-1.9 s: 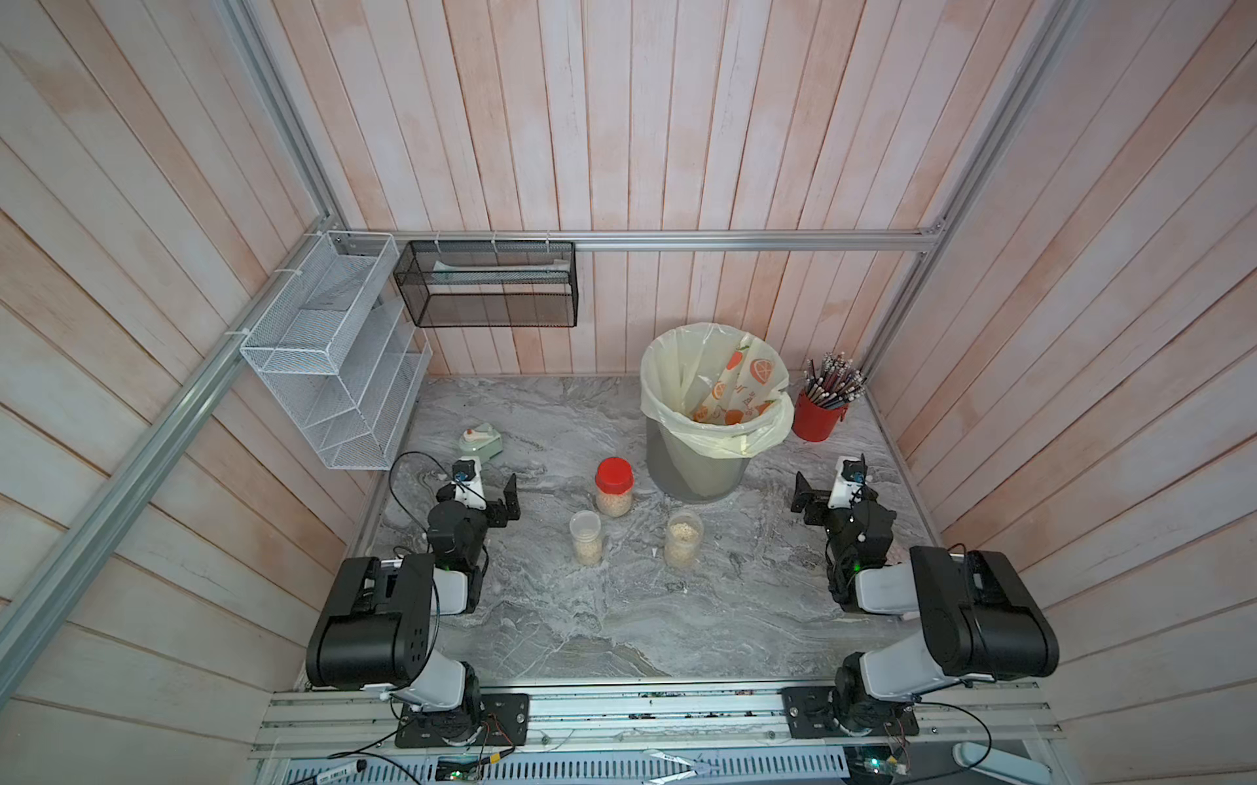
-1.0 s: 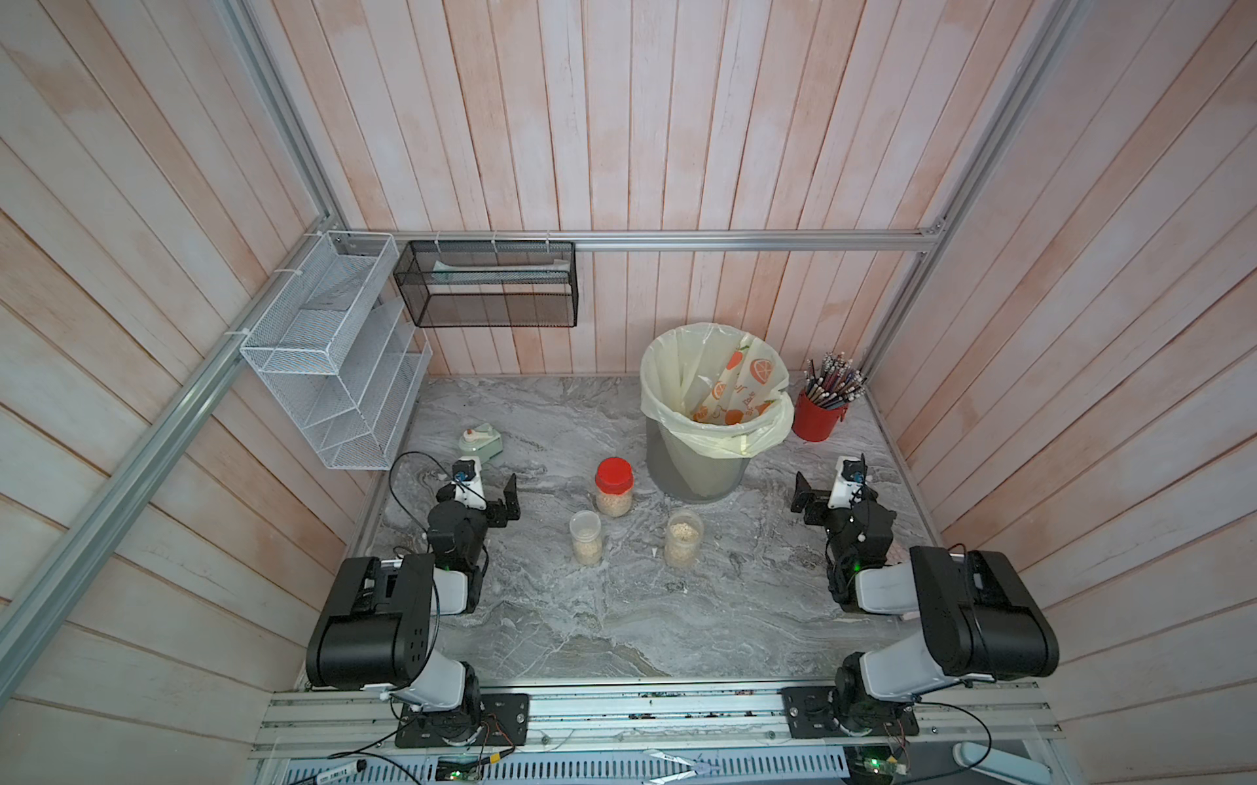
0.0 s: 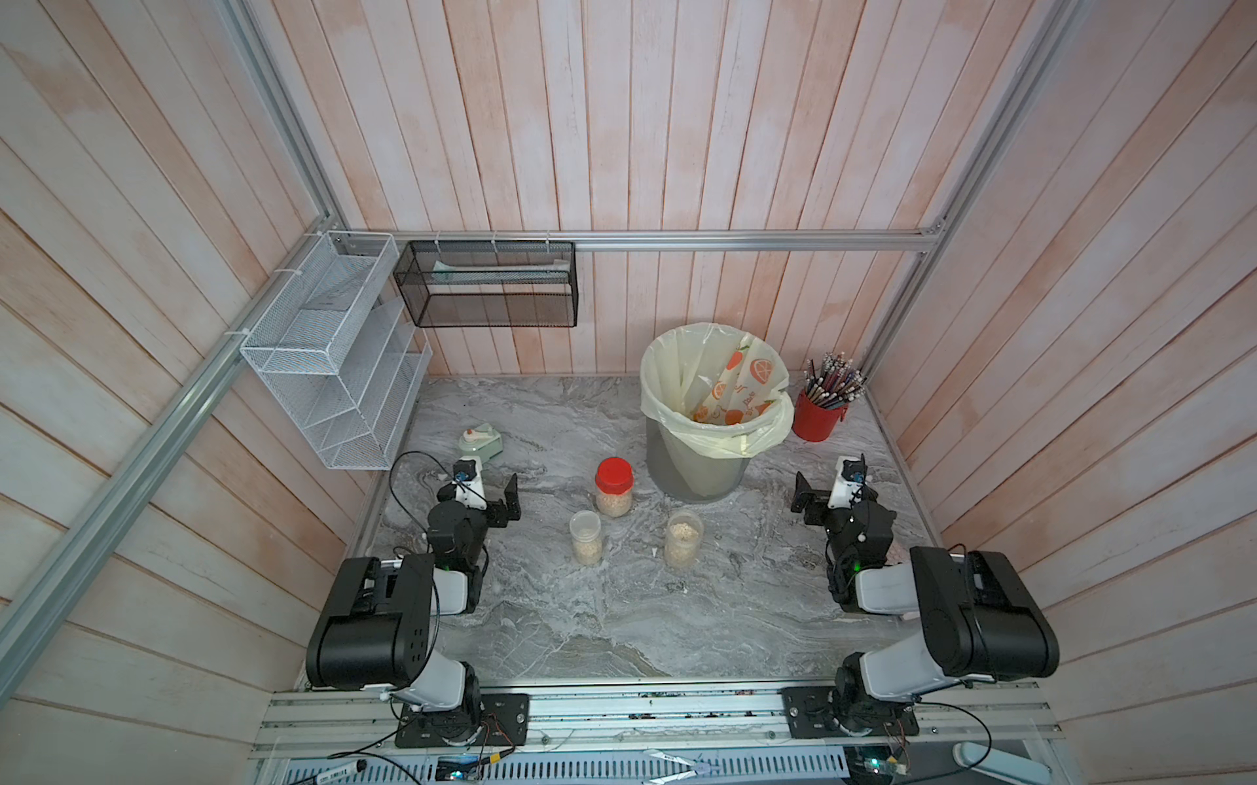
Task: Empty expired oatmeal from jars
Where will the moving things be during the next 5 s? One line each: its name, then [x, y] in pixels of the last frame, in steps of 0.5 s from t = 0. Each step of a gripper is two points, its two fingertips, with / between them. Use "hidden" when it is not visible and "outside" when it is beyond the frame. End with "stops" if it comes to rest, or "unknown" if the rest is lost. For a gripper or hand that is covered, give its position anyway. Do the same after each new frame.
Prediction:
clear jar of oatmeal: [682, 540] [682, 540] [682, 540] [682, 540] [682, 540] [685, 534] [685, 534] [687, 533] [696, 530] [700, 525] [696, 516]
clear jar lid: [683, 526] [683, 526] [683, 526] [683, 526] [685, 524] [689, 518] hidden hidden hidden [715, 511] [712, 503]
robot's left gripper: [468, 476]/[515, 477] [460, 459]/[511, 461] [475, 470]/[515, 465] [506, 494]/[532, 478] [521, 494]/[544, 482] [514, 500]/[539, 488] [514, 510]/[540, 496] [515, 509]/[542, 498] [535, 489]/[567, 494] [591, 486]/[626, 512] [642, 506]/[674, 550]
robot's right gripper: [799, 475]/[847, 478] [807, 449]/[858, 451] [769, 453]/[812, 454] [711, 502]/[750, 497] [680, 541]/[723, 531] [674, 535]/[714, 526] [667, 524]/[702, 517] [669, 522]/[700, 516] [677, 516]/[707, 510] [703, 504]/[731, 502] [699, 493]/[724, 491]

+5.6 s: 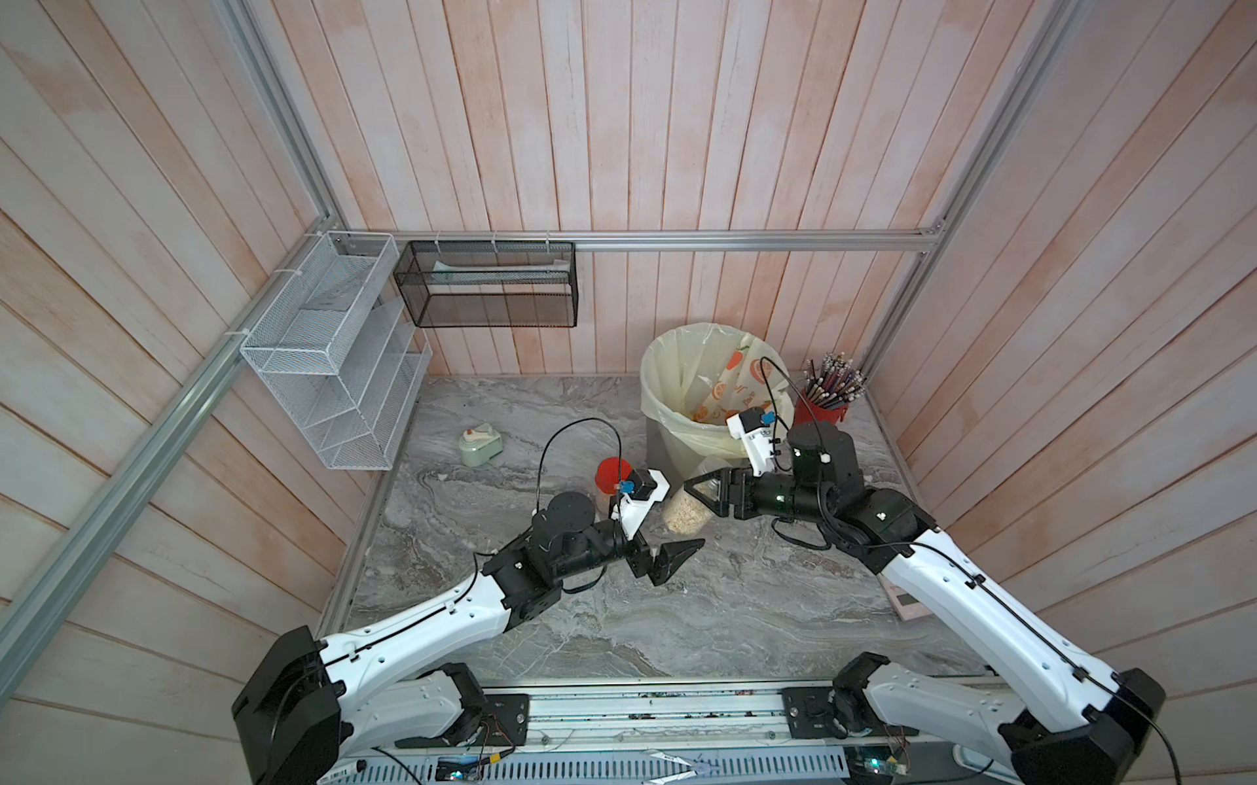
clear jar of oatmeal: [691, 506] [689, 506] [687, 504] [683, 506] [683, 505] [682, 503] [679, 493] [676, 481] stops
clear jar lid: [707, 493] [705, 493] [703, 491] [699, 493] [698, 491] [698, 489] [693, 475] [691, 461] stops
robot's left gripper: [671, 495]/[702, 542] [676, 494]/[705, 540] [675, 494]/[701, 533] [678, 497]/[699, 529] [680, 499]/[698, 527] [681, 495]/[699, 523] [679, 489]/[697, 516] [658, 476]/[679, 505] stops
robot's right gripper: [686, 485]/[709, 482] [683, 484]/[704, 481] [681, 484]/[702, 480] [679, 488]/[700, 485] [679, 489]/[699, 485] [678, 484]/[701, 480] [683, 477]/[711, 474] [718, 462]/[745, 468] [713, 431]/[740, 447] [686, 438]/[718, 450] [680, 456]/[710, 462]

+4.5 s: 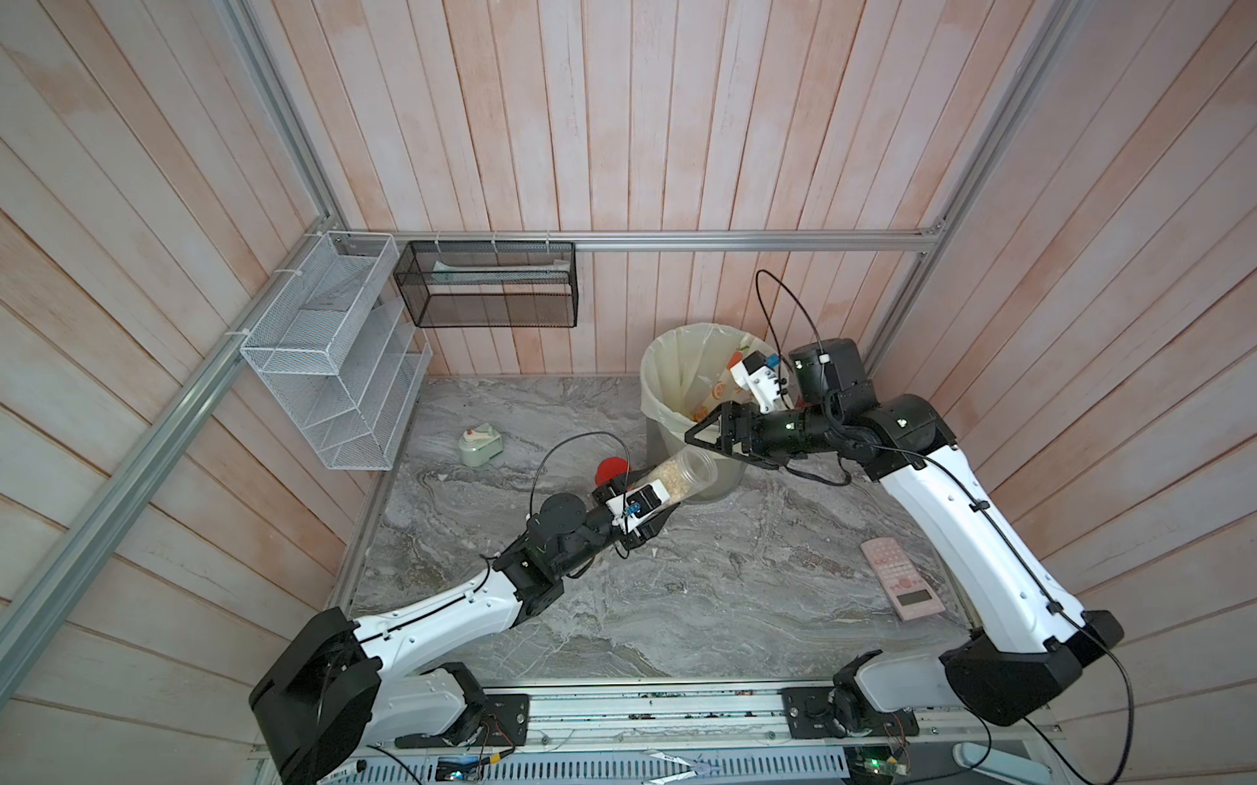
robot's right gripper: [686, 438]/[718, 450] [680, 456]/[710, 462] [679, 463]/[706, 467] [677, 478]/[694, 461] [690, 495]/[697, 467] [697, 494]/[706, 451] [724, 478]/[745, 440] [698, 445]/[728, 452] [675, 451]/[708, 460] [658, 451]/[690, 458] [657, 456]/[686, 459]

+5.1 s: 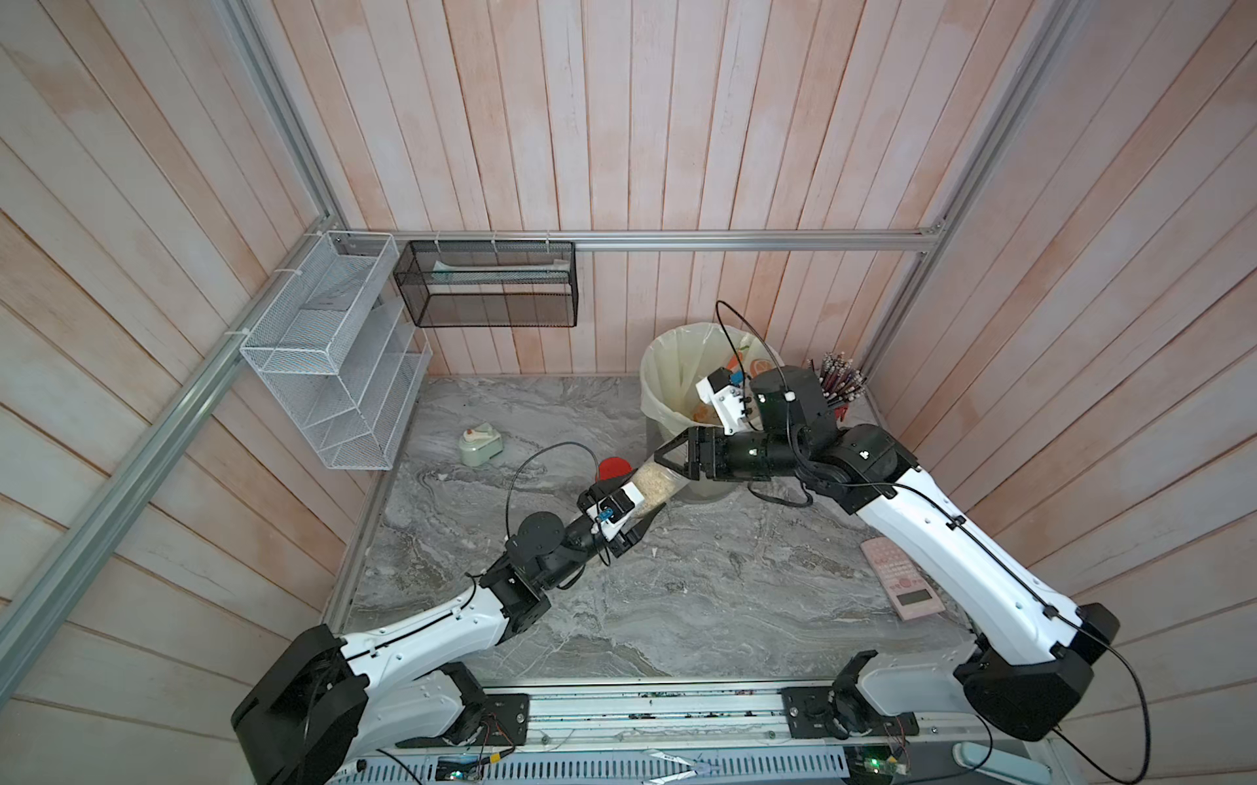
robot's left gripper: [640, 474]/[663, 503] [641, 475]/[663, 505] [649, 488]/[664, 520] [652, 498]/[664, 529] [653, 494]/[665, 526] [649, 483]/[663, 513] [655, 477]/[675, 507] [661, 477]/[682, 507] [663, 479]/[684, 508] [662, 478]/[683, 508] [663, 487]/[681, 518]
robot's right gripper: [656, 457]/[685, 460] [658, 462]/[683, 460] [655, 487]/[668, 461] [654, 498]/[662, 469] [658, 497]/[665, 460] [690, 486]/[707, 438] [719, 449]/[749, 436] [691, 453]/[730, 457] [675, 467]/[714, 468] [680, 469]/[714, 469] [678, 482]/[705, 470]

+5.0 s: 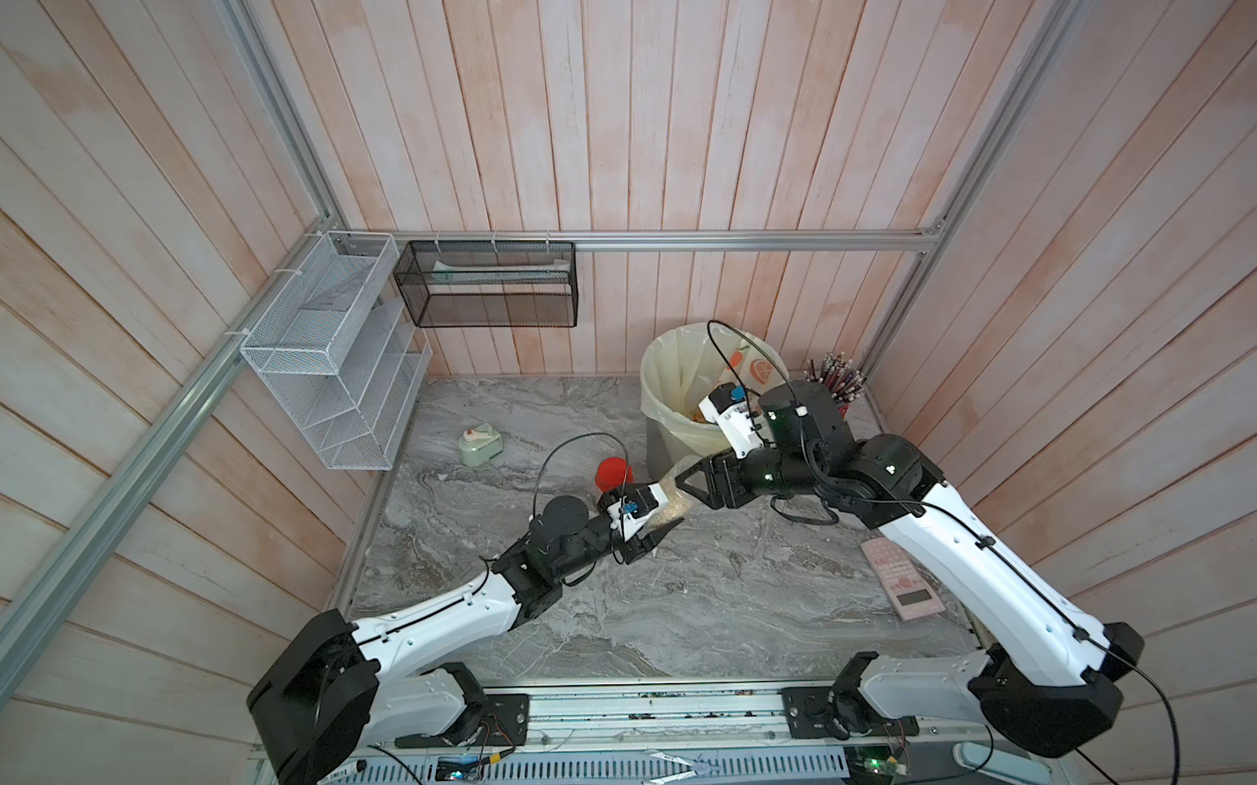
robot's right gripper: [678, 482]/[705, 470] [675, 504]/[691, 475] [688, 508]/[696, 474] [691, 510]/[696, 476] [690, 509]/[696, 467] [692, 515]/[701, 461] [711, 494]/[734, 444] [690, 458]/[728, 450] [669, 471]/[714, 462] stops

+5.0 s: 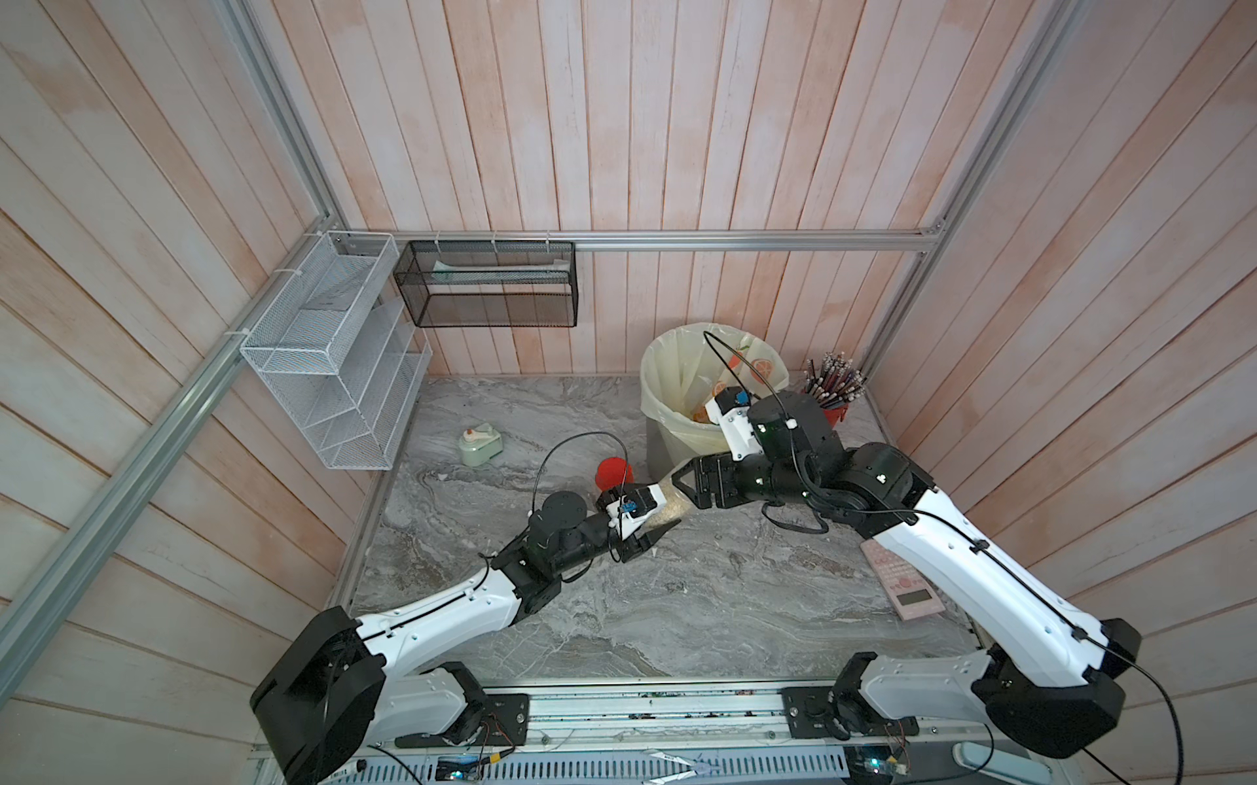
clear jar of oatmeal: [676, 497] [676, 498] [677, 501] [679, 505] [681, 511] [674, 515] [662, 521] [650, 526] [638, 532] [646, 536] [648, 536]
clear jar lid: [693, 479] [693, 480] [696, 482] [700, 484] [703, 480] [717, 469] [731, 495] [745, 530] [758, 565] hidden hidden
robot's left gripper: [662, 489]/[678, 520] [662, 490]/[678, 521] [665, 498]/[679, 530] [670, 502]/[682, 535] [674, 508]/[684, 542] [667, 513]/[677, 547] [637, 525]/[651, 557] [629, 523]/[645, 554] [631, 530]/[647, 560] [638, 537]/[653, 567] [639, 537]/[654, 567]
robot's right gripper: [674, 479]/[713, 471] [674, 481]/[706, 473] [673, 489]/[700, 476] [688, 496]/[706, 475] [694, 504]/[704, 474] [701, 485]/[711, 452] [725, 523]/[743, 497] [743, 531]/[768, 527] [740, 556]/[768, 565] [734, 571]/[764, 581] [730, 578]/[760, 589]

